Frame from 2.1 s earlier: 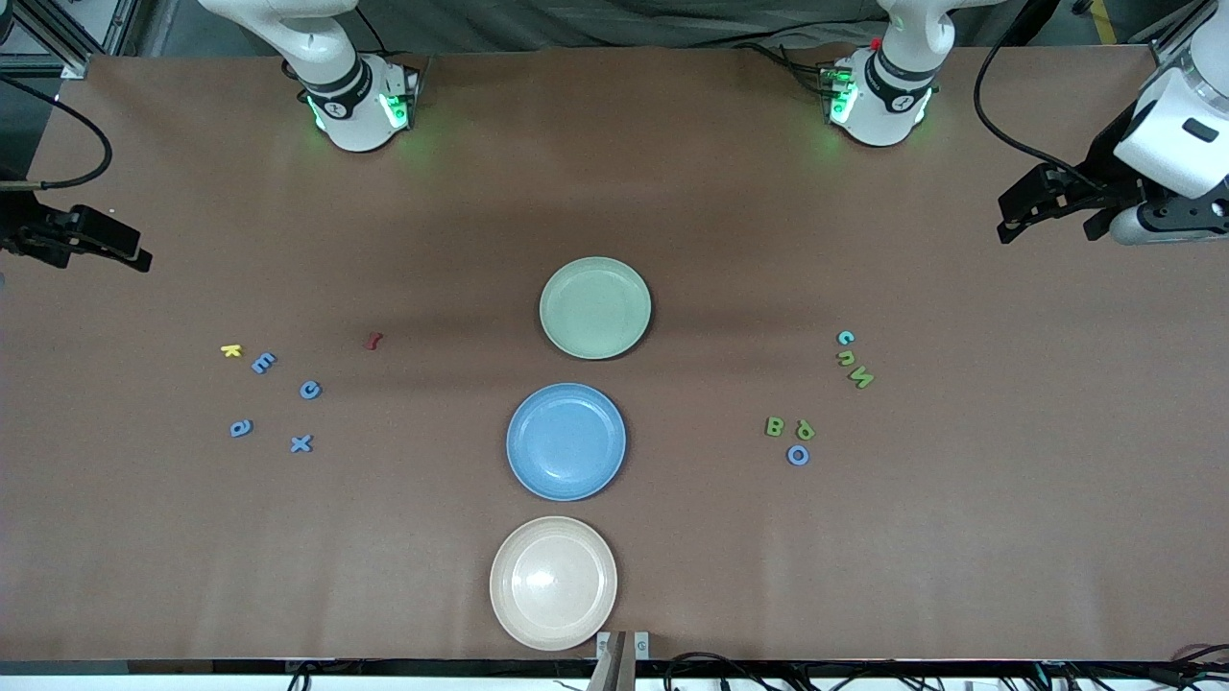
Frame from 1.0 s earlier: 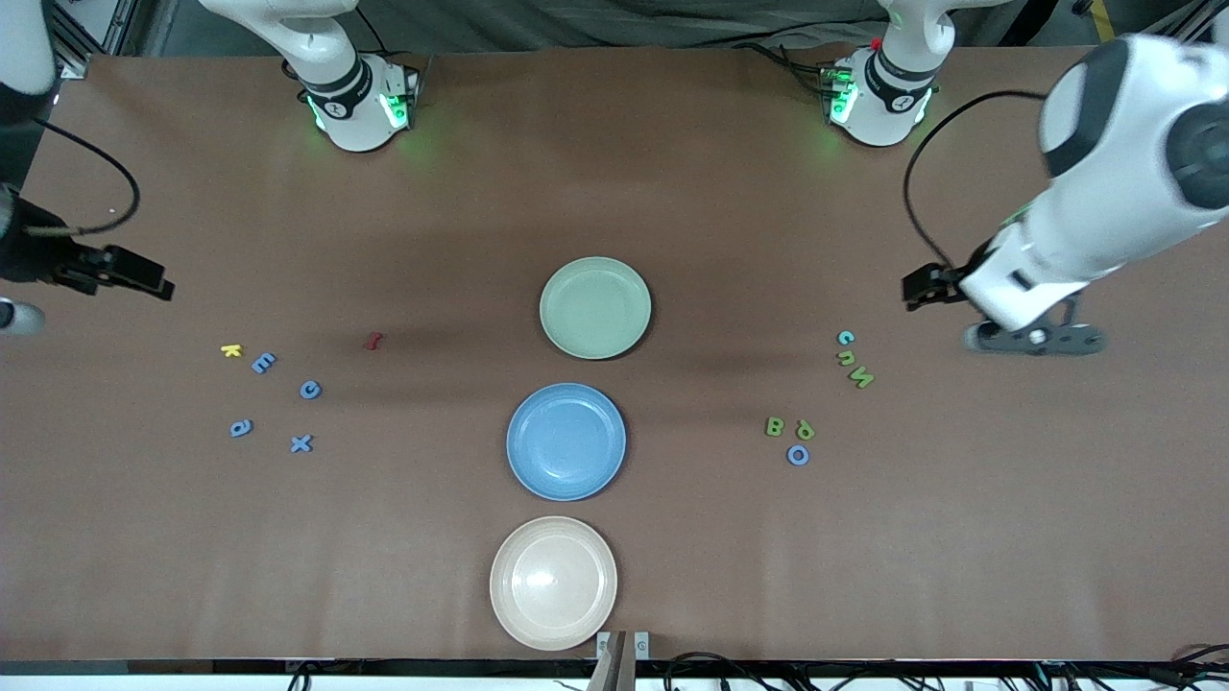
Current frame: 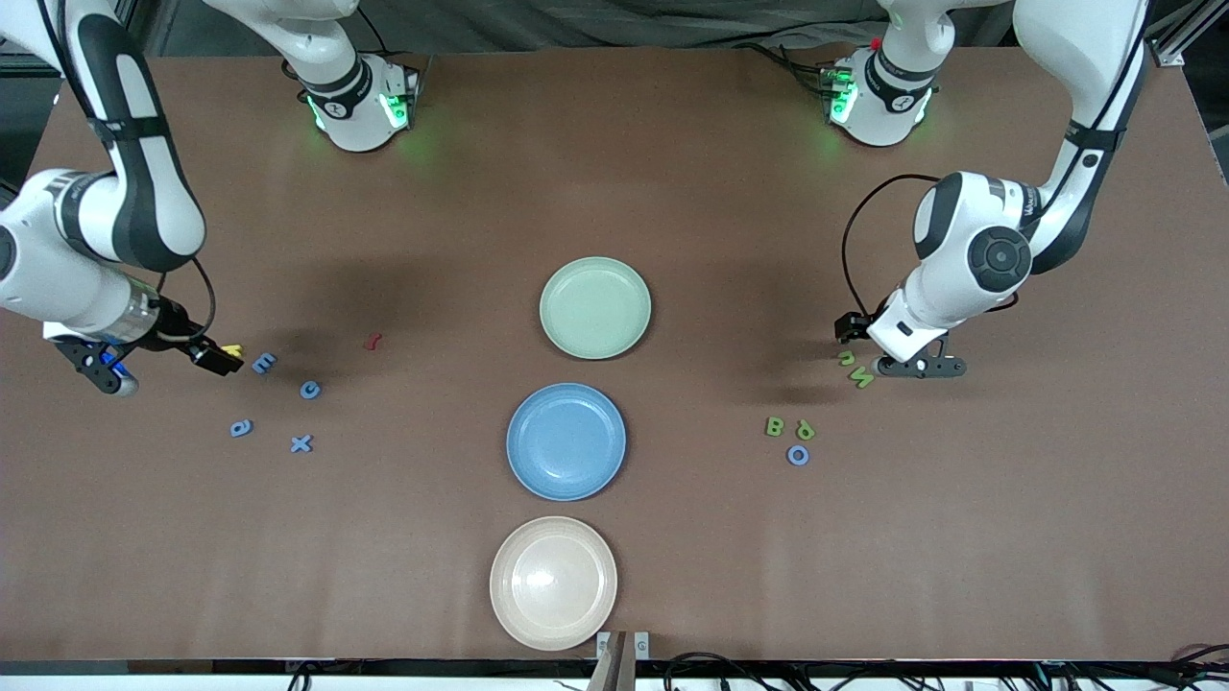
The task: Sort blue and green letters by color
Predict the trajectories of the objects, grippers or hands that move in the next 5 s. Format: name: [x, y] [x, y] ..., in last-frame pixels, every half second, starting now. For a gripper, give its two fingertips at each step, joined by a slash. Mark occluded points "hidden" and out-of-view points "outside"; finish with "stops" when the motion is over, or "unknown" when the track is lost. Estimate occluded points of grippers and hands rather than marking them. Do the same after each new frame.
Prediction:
green lowercase letter u: [845, 357] [845, 357] [845, 357] hidden hidden hidden hidden hidden hidden hidden [622, 326]
robot's left gripper: [844, 341]/[892, 341] [838, 348]/[873, 345] [838, 355]/[871, 349] [838, 360]/[869, 354] [832, 362]/[860, 356] [838, 365]/[851, 362] [801, 368]/[815, 365] [715, 347]/[730, 345] [625, 309]/[639, 306] [597, 312]/[616, 308] [648, 361]/[700, 352]
robot's right gripper: [203, 334]/[238, 365] [225, 341]/[253, 376] [232, 341]/[260, 375] [233, 340]/[261, 375] [244, 347]/[270, 381] [254, 356]/[273, 378] [258, 364]/[269, 376] [259, 365]/[267, 374] [254, 372]/[265, 381] [323, 391]/[339, 396] [420, 404]/[437, 404]

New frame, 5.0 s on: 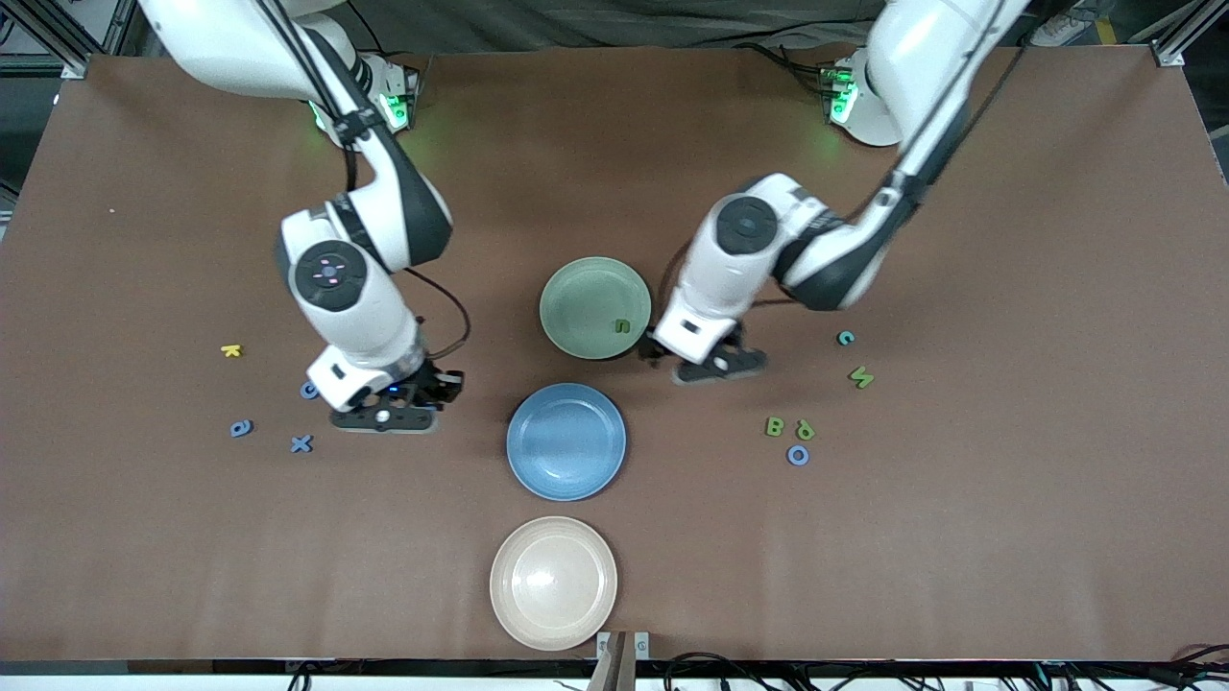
blue letter E: hidden [533, 403] [560, 433] stops
green letter N: [860, 376] hidden hidden hidden hidden hidden hidden hidden hidden hidden [609, 307]
robot's left gripper: [656, 365]/[709, 356] [805, 400]/[859, 413] [843, 382]/[885, 417] [845, 372]/[880, 407] [852, 369]/[878, 396] [857, 376]/[869, 389] [764, 350]/[779, 361] [648, 298]/[664, 306] [607, 296]/[628, 302] [638, 337]/[688, 351] [747, 384]/[792, 414]
robot's right gripper: [425, 405]/[442, 405] [507, 436]/[523, 434] [543, 433]/[568, 430] [489, 445]/[542, 445] [372, 447]/[425, 449] [293, 444]/[345, 444] [272, 434]/[323, 434] [281, 433]/[330, 433] [288, 441]/[326, 441] [293, 445]/[314, 446] [290, 447]/[309, 447]

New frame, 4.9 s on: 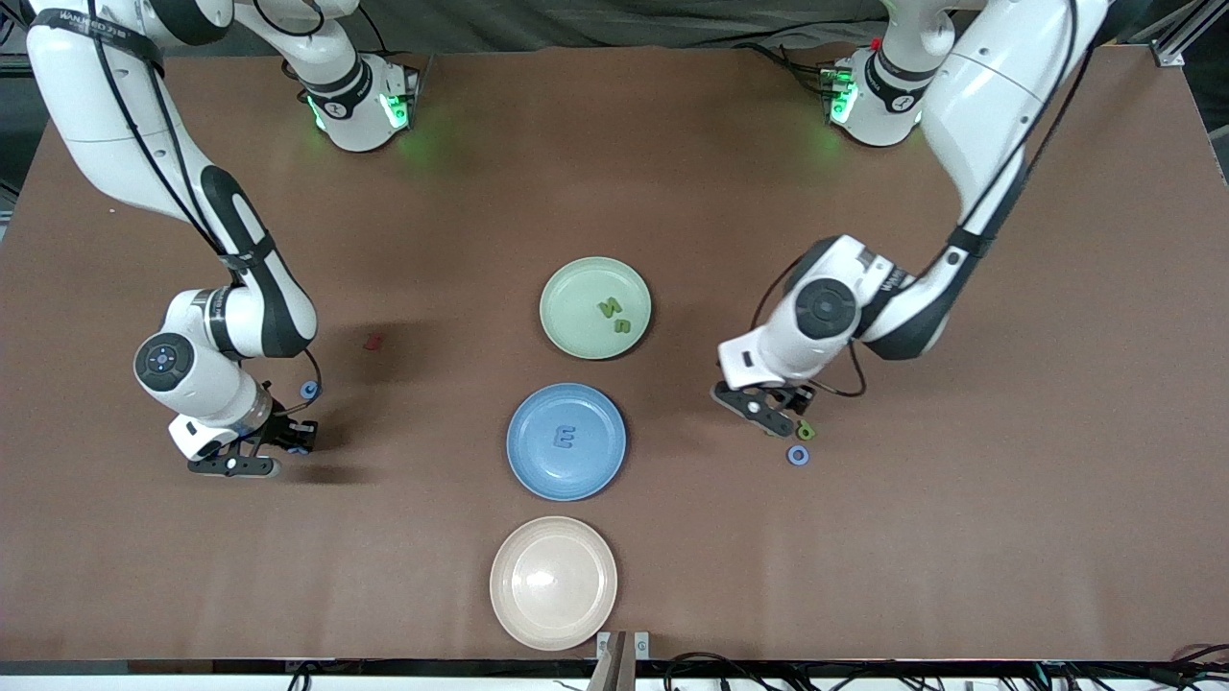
blue letter X: [300, 447] [328, 447] hidden [488, 433] [539, 444] [555, 452] stops
robot's left gripper: [733, 380]/[779, 407] [802, 403]/[841, 440] [795, 407]/[832, 446] [794, 412]/[830, 448] [795, 415]/[823, 444] [801, 426]/[815, 441] [802, 425]/[816, 439] [747, 386]/[762, 398] [647, 324]/[664, 332] [603, 282]/[622, 287] [614, 319]/[663, 334]
robot's right gripper: [290, 446]/[308, 447] [328, 445]/[346, 447] [407, 430]/[426, 432] [480, 432]/[499, 433] [529, 447]/[550, 446] [525, 439]/[574, 446] [411, 447]/[456, 466] [282, 448]/[322, 470] [234, 419]/[262, 455] [224, 405]/[245, 445] [234, 405]/[250, 437]

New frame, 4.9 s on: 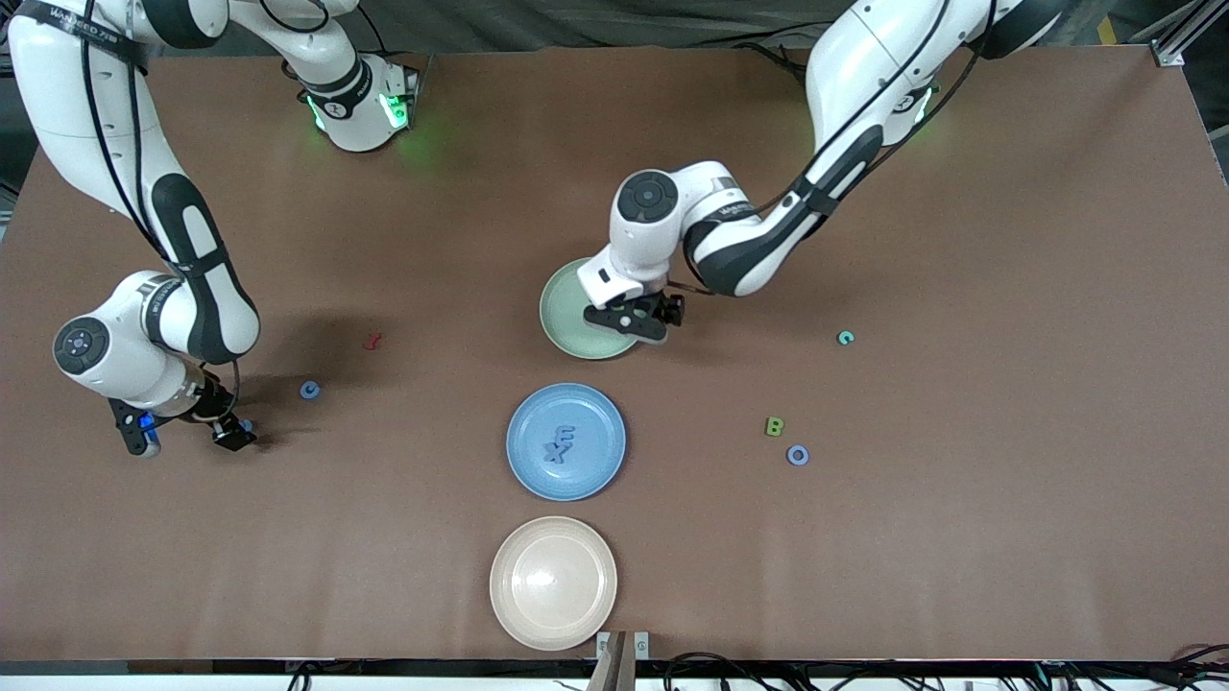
blue lowercase letter g: [244, 426] [242, 426] [245, 433] [328, 435] hidden hidden [549, 433] stops
robot's left gripper: [610, 312]/[657, 324] [693, 379]/[744, 399] [751, 409]/[803, 421] [750, 411]/[796, 413] [763, 415]/[808, 418] [762, 417]/[801, 420] [765, 422]/[800, 426] [771, 427]/[787, 429] [762, 424]/[777, 426] [666, 359]/[682, 360] [596, 293]/[611, 293]
robot's right gripper: [232, 403]/[250, 439] [238, 421]/[243, 432] [240, 427]/[249, 436] [313, 434]/[327, 438] [438, 427]/[454, 426] [531, 426]/[547, 423] [519, 439]/[565, 429] [434, 455]/[486, 449] [333, 430]/[384, 424] [277, 396]/[326, 396] [281, 383]/[328, 385]

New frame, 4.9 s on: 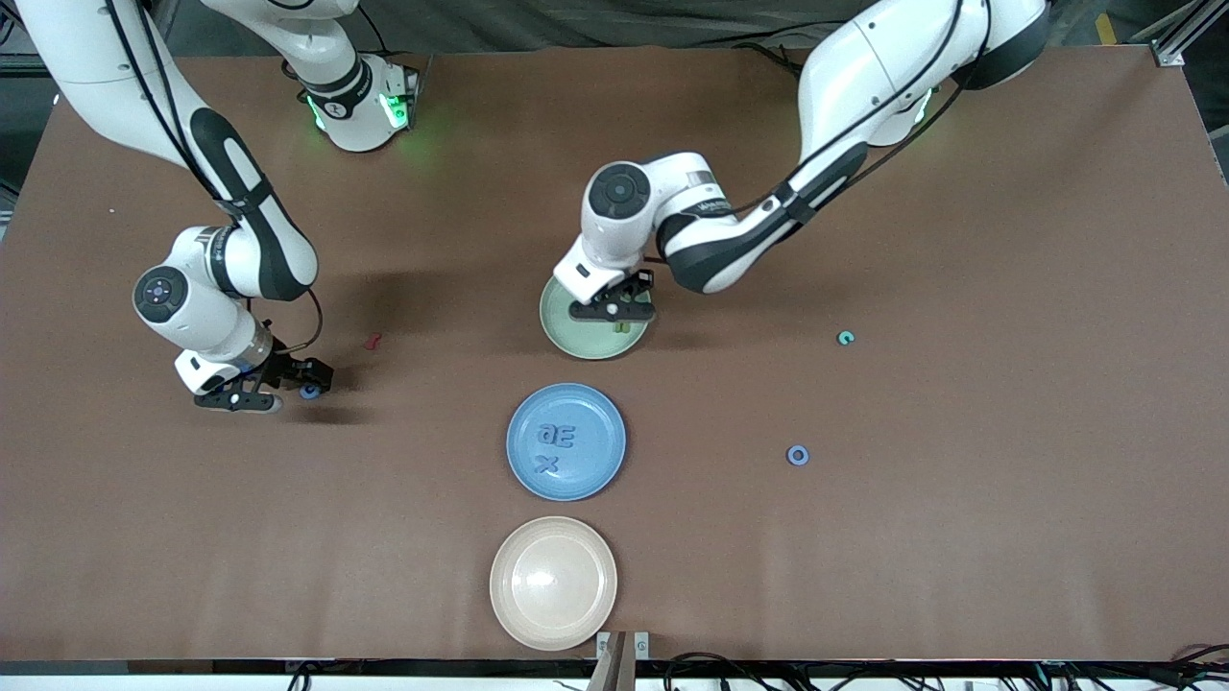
blue capital letter G: [309, 390] [309, 390] [309, 390] [309, 390] [309, 391] [326, 395] [390, 409] [454, 422] [514, 434] [567, 444] [582, 447]
robot's left gripper: [601, 299]/[616, 299] [578, 306]/[622, 306] [611, 363]/[672, 358] [710, 373]/[779, 365] [792, 378]/[867, 372] [868, 364]/[947, 361] [944, 347]/[1026, 351] [997, 311]/[1084, 321] [1026, 282]/[1110, 298] [1040, 276]/[1123, 282] [1042, 277]/[1125, 282]
robot's right gripper: [279, 384]/[326, 386] [292, 381]/[331, 382] [296, 385]/[329, 386] [300, 389]/[325, 392] [304, 392]/[323, 395] [304, 392]/[322, 395] [323, 407]/[341, 408] [416, 426]/[436, 426] [516, 434]/[536, 433] [541, 436]/[575, 433] [416, 463]/[468, 463]

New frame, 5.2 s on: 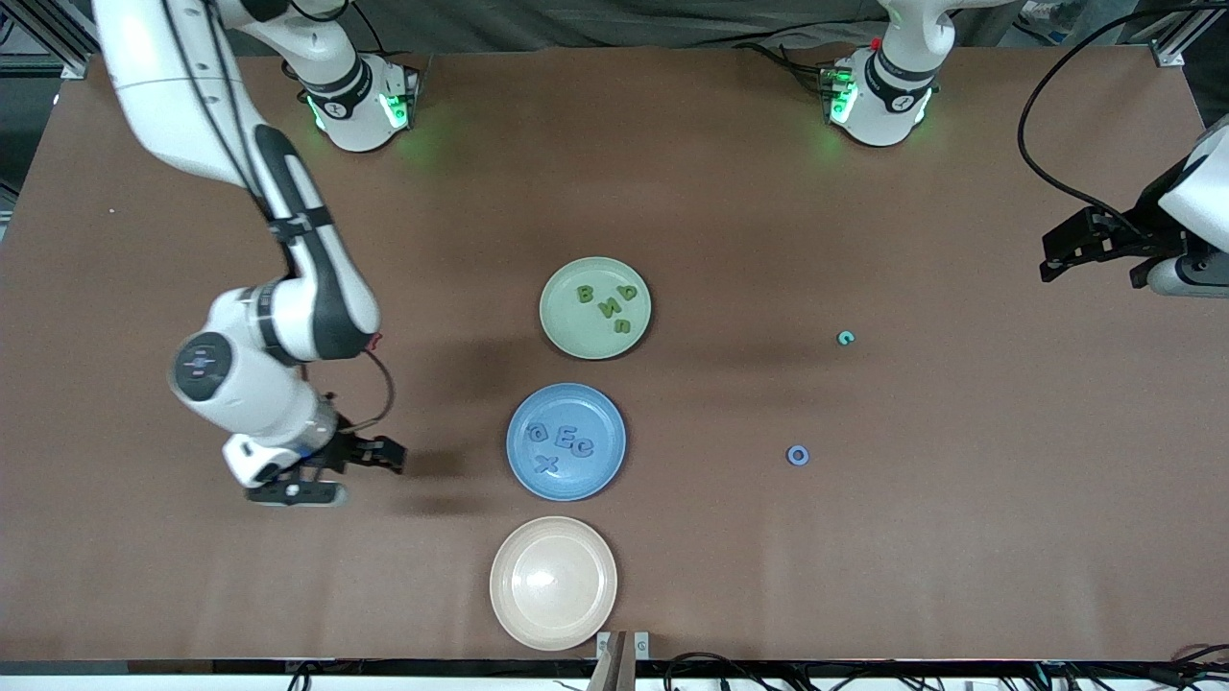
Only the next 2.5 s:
robot's right gripper: [346, 468]/[398, 468] [229, 446]/[285, 449] [112, 385]/[179, 392] [50, 284]/[126, 294] [5, 260]/[85, 270] [18, 262]/[96, 272]

